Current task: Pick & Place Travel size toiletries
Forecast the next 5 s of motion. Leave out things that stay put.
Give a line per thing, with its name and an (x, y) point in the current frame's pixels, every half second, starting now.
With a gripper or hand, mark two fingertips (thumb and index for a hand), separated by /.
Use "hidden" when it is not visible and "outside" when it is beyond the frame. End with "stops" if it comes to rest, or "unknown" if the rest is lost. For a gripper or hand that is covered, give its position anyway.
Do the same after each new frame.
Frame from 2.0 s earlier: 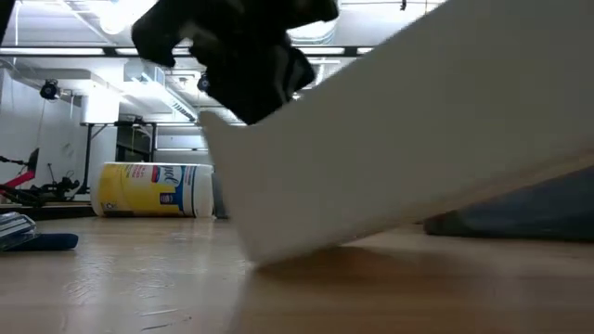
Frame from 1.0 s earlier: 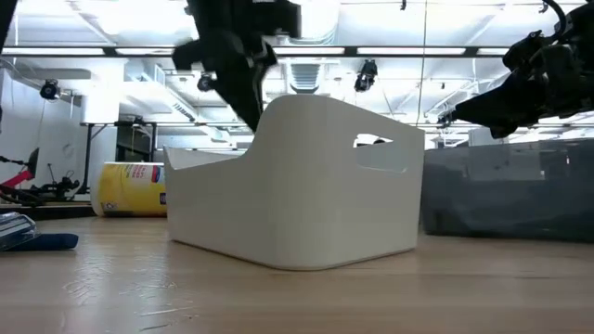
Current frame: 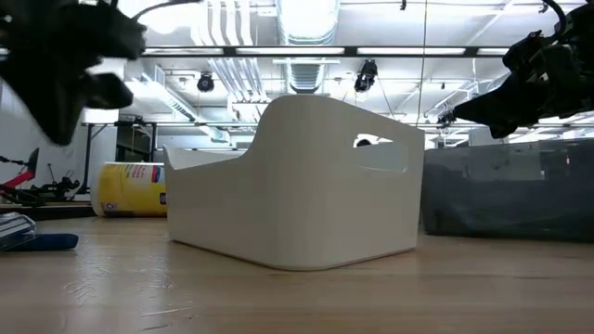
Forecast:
blue disposable razor: hidden hidden hidden hidden (30, 229) (42, 219) (58, 174) (84, 133) (123, 96) (163, 58) (204, 32)
robot's left gripper: (68, 141)/(65, 139) (20, 193)/outside (3, 199)/outside outside (1, 239)/outside (13, 226)/(8, 226) (45, 175)/(39, 174) (76, 143)/(72, 143) (123, 74)/(118, 72) (168, 19)/(163, 17) (214, 35)/(211, 35)

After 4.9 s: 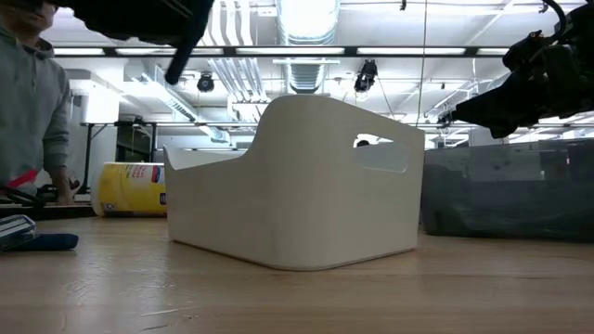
blue disposable razor: (194, 28) (243, 46) (278, 94) hidden hidden hidden hidden hidden hidden hidden hidden
hand on the right: (59, 202)/(69, 208) (67, 202)/(77, 208) (60, 203)/(72, 208) (48, 203)/(59, 208) (52, 203)/(63, 208) (69, 201)/(79, 207) outside outside (32, 184)/(27, 193) (39, 184)/(35, 193) outside
robot's left gripper: (204, 31)/(201, 30) (244, 59)/(242, 58) (271, 112)/(268, 111) (288, 97)/(287, 94) (287, 82)/(284, 73) (207, 33)/(178, 13) (96, 114)/(49, 99) (46, 179)/(5, 176) (18, 206)/outside (18, 221)/outside (23, 237)/outside

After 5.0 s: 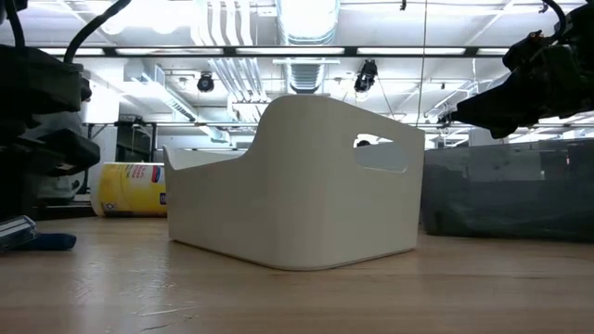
blue disposable razor: (26, 241) (35, 238) (36, 214) (58, 119) (153, 33) (227, 38) (292, 43) (322, 55) (352, 68) hidden hidden
robot's left gripper: (23, 237)/outside (20, 238)/(14, 238) (30, 211)/(23, 212) (91, 120)/(83, 118) (172, 31)/(167, 29) (243, 3)/(240, 2) (300, 53)/(299, 52) (345, 75)/(345, 75) (356, 77)/(358, 75) (339, 89)/(342, 85) (265, 66)/(260, 53)

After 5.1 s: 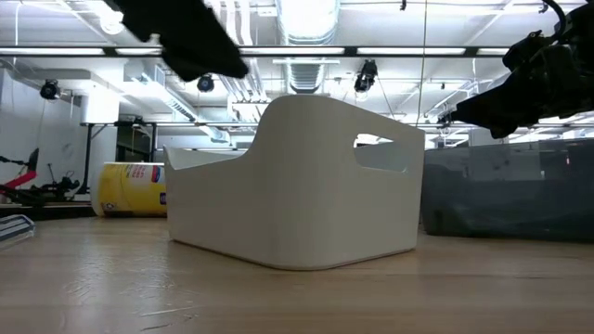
blue disposable razor: (11, 232) (11, 232) (11, 232) (11, 232) (11, 232) (11, 234) (11, 235) (21, 185) (72, 83) (169, 22) (277, 33)
robot's left gripper: (246, 71)/(239, 56) (102, 104)/(80, 81) (7, 142)/outside outside outside outside outside outside (89, 75)/(83, 69) (217, 2)/outside (291, 25)/(291, 22)

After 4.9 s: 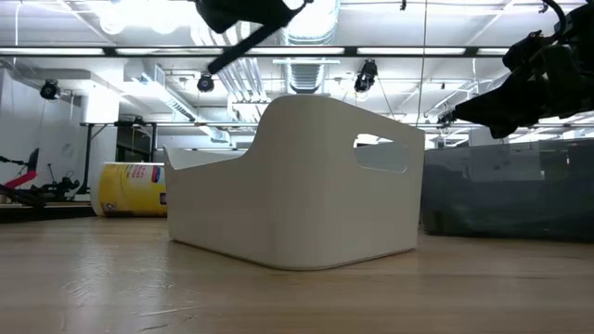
blue disposable razor: (267, 28) (316, 56) (327, 122) hidden hidden hidden hidden hidden hidden hidden hidden
robot's left gripper: (284, 20)/(284, 17) (326, 50)/(327, 48) (334, 118)/(335, 118) (329, 119)/(334, 119) (328, 121)/(334, 120) (283, 65)/(279, 57) (203, 28)/(195, 16) (161, 37)/(151, 25) (157, 40)/(146, 30) (150, 44)/(139, 36) (133, 63)/(121, 58)

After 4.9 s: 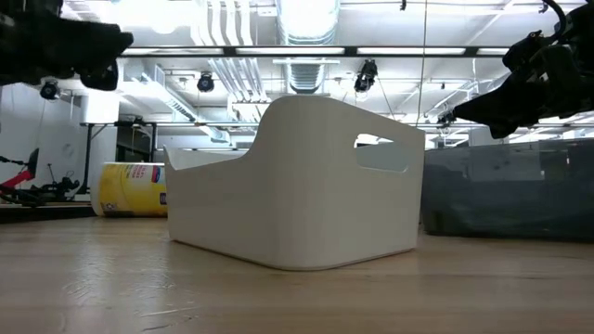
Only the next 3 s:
robot's left gripper: (135, 53)/(123, 47) (132, 72)/(120, 68) (132, 78)/(120, 73) stops

